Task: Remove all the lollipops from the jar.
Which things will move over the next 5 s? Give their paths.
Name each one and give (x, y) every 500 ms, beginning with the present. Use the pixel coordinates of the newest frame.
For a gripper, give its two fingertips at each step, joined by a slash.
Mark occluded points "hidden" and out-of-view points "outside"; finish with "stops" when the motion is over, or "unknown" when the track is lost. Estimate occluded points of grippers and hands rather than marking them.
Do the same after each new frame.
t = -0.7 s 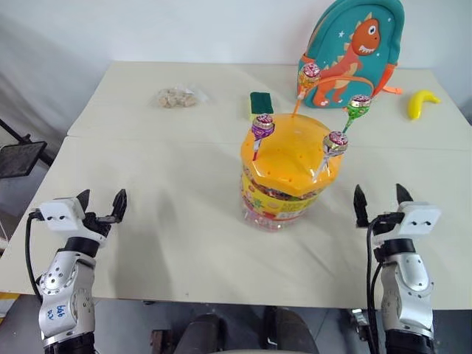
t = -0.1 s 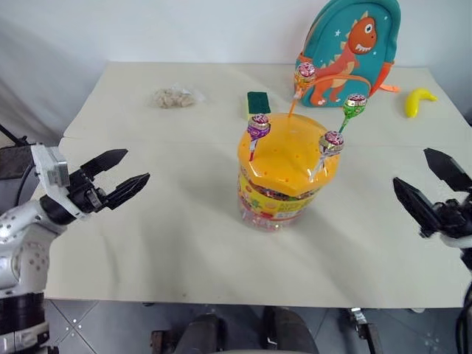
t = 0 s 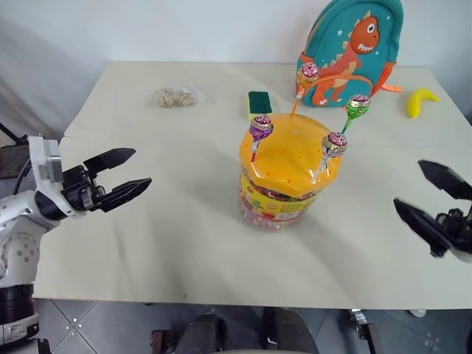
purple lollipop: (260, 136) (261, 135) (262, 134) (225, 119) (142, 149) (102, 227) hidden hidden hidden (105, 227) (106, 227)
orange lollipop: (304, 86) (305, 86) (307, 86) (299, 86) (289, 86) (294, 88) (296, 87) (298, 87) (299, 86) (203, 43) (155, 134)
green lollipop: (354, 116) (355, 115) (356, 115) (349, 114) (340, 114) (344, 115) (345, 114) (346, 114) (349, 114) (342, 114) (342, 114)
silver and maroon lollipop: (330, 154) (331, 154) (332, 153) (326, 153) (318, 154) (323, 154) (325, 153) (327, 153) (329, 153) (321, 155) (322, 154)
left gripper: (136, 150)/(152, 179) (186, 144)/(201, 170) (237, 138)/(250, 161) (225, 124)/(233, 133) (146, 151)/(150, 153) (127, 201)/(131, 210) (189, 138)/(194, 162) (248, 87)/(254, 120) (295, 84)/(301, 99) (203, 46)/(207, 51) (155, 135)/(158, 138)
right gripper: (394, 199)/(418, 161) (399, 207)/(422, 167) (404, 214)/(427, 172) (408, 222)/(430, 177) (394, 235)/(409, 186) (380, 242)/(391, 192) (402, 216)/(422, 172) (421, 194)/(449, 154) (425, 190)/(460, 150) (408, 179)/(441, 138) (379, 194)/(399, 150)

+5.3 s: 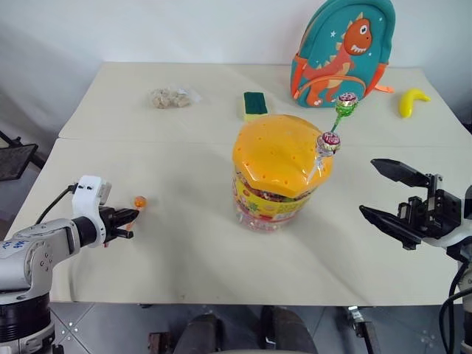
green lollipop: (343, 114) (342, 114) (344, 114) (344, 117) (405, 159) (419, 215) (416, 223) (414, 231) (413, 232) (415, 232) (404, 234)
silver and maroon lollipop: (324, 153) (323, 153) (325, 154) (325, 154) (324, 156) (318, 156) (321, 156) (324, 157) (360, 121) (423, 129) (424, 207)
left gripper: (136, 210)/(139, 212) (124, 200)/(146, 218) (132, 151)/(145, 190) (152, 151)/(160, 191) (176, 166)/(178, 211) (187, 173)/(185, 219) (181, 167)/(179, 211) (175, 161)/(172, 202) (179, 159)/(176, 202) (192, 169)/(189, 216) (190, 178)/(190, 220)
right gripper: (359, 206)/(370, 161) (360, 217)/(372, 179) (333, 150)/(348, 116) (325, 125)/(330, 114) (392, 159)/(396, 154) (394, 207)/(400, 198) (355, 199)/(366, 176) (316, 190)/(331, 154) (332, 141)/(340, 124) (398, 139)/(403, 135) (407, 211)/(419, 200)

